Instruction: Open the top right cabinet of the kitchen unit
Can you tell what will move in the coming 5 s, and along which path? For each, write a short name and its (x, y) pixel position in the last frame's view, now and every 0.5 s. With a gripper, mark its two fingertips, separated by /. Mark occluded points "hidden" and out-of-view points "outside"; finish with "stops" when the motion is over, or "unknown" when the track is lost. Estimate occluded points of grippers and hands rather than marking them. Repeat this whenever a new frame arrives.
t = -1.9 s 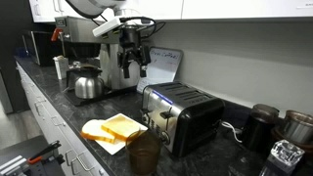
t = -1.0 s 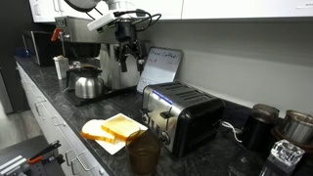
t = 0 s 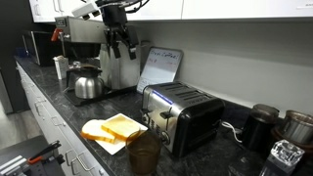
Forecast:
black robot gripper: (118, 58)/(133, 59) (109, 35)/(123, 39) (99, 13)/(113, 19) (95, 0)/(108, 6) (96, 0)/(107, 3) (96, 0)/(106, 1) outside outside outside outside outside

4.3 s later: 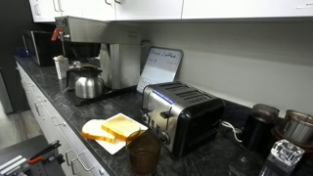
white cabinet door: (149, 9) (149, 9) (149, 9) (149, 9) (148, 9) (148, 9) (145, 9) (143, 9) (139, 8) (136, 8) (132, 8)

